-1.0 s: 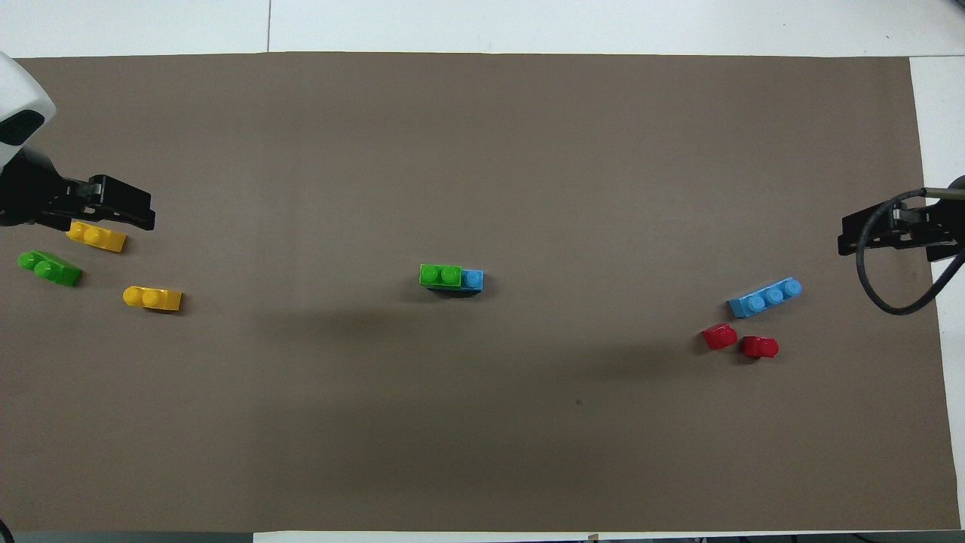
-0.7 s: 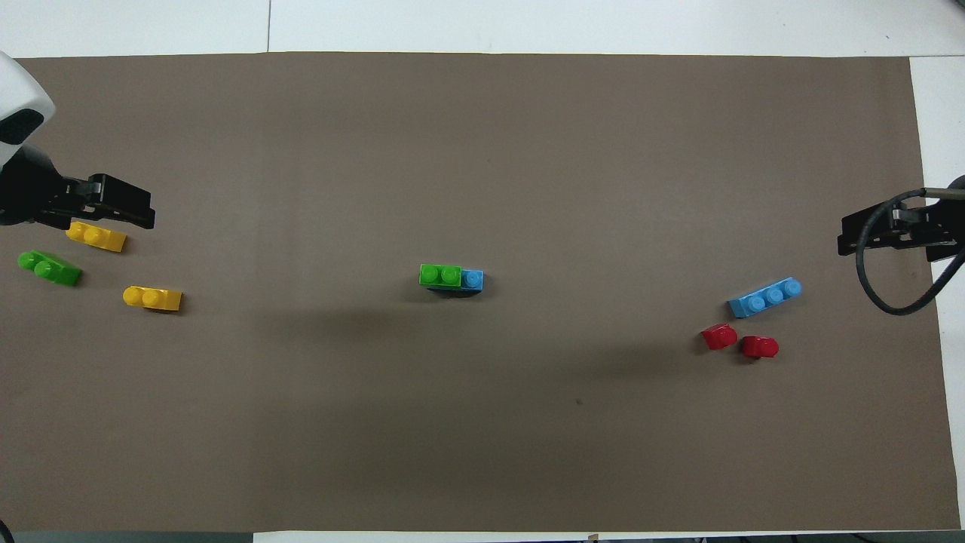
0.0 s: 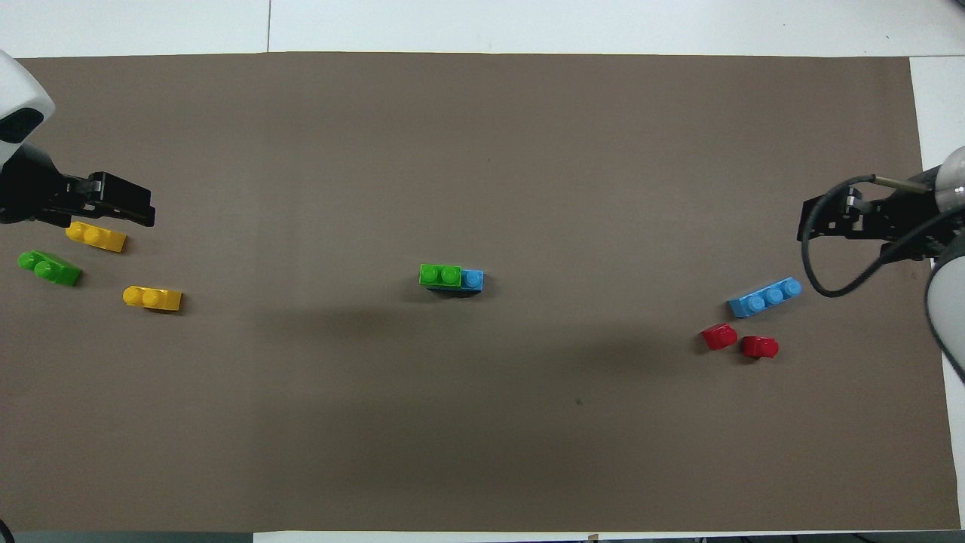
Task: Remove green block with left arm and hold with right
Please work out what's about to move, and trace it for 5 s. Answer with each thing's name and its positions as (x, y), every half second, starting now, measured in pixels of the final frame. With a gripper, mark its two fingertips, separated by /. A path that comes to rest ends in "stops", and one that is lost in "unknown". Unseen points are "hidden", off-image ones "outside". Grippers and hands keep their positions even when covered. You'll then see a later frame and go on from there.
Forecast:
green block: (440, 276) (440, 276) (440, 276) (440, 276) (440, 276) (440, 276) (440, 276) (440, 277) (440, 278) (439, 278) (412, 271)
robot's left gripper: (146, 216)/(67, 218) (150, 217)/(73, 219) (178, 223)/(104, 246) (281, 233)/(228, 286) (361, 238)/(347, 305) (392, 235)/(398, 297) (404, 236)/(416, 294) (427, 256)/(436, 312) (434, 269)/(439, 307) (435, 272)/(437, 292) (416, 265)/(418, 287)
robot's right gripper: (883, 252)/(805, 233) (706, 283)/(666, 225) (592, 278)/(584, 217) (522, 280)/(519, 226) (489, 294)/(486, 244) (477, 304)/(475, 252) (473, 298)/(472, 265) (472, 291)/(471, 272) (472, 291)/(471, 272) (471, 292)/(470, 273) (473, 283)/(472, 264)

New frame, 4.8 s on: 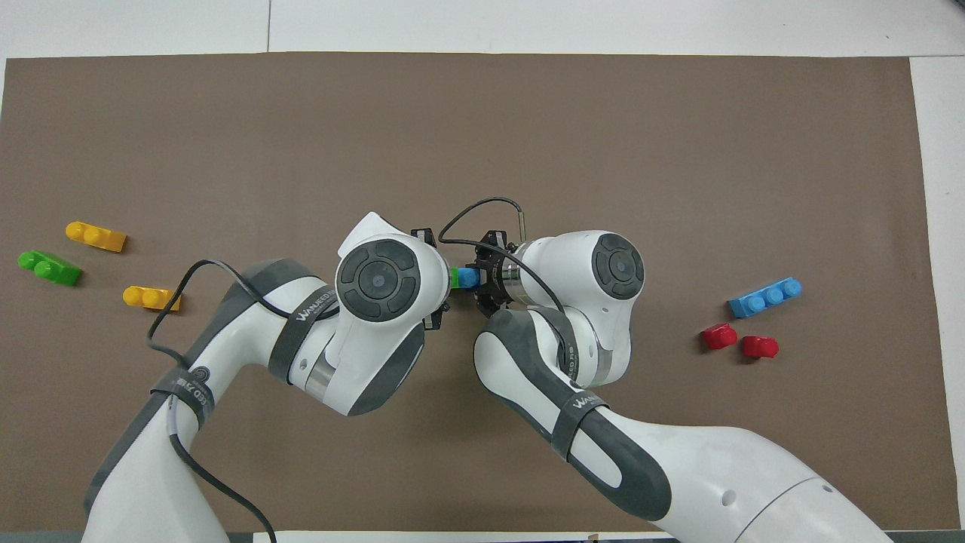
green block: (437, 276) (363, 260) (252, 238) (192, 233) (185, 226) (191, 226) stops
long blue block: (452, 279) (483, 256) (630, 230) (698, 246) (707, 257) stops
robot's left gripper: (430, 267)/(432, 288) (355, 245)/(355, 268) (245, 221)/(240, 244) (186, 218)/(179, 238) (183, 212)/(176, 231) (191, 213)/(182, 230) (206, 201)/(183, 237) (201, 173)/(165, 218) (166, 174)/(106, 206) (113, 225)/(34, 235) (106, 253)/(24, 257)
robot's right gripper: (471, 286)/(470, 267) (501, 263)/(501, 243) (645, 228)/(642, 207) (720, 258)/(717, 238) (719, 265)/(717, 246) (716, 269)/(713, 250) (723, 286)/(716, 235) (775, 278)/(751, 222) (856, 274)/(799, 233) (896, 302)/(817, 286) (909, 272)/(828, 263)

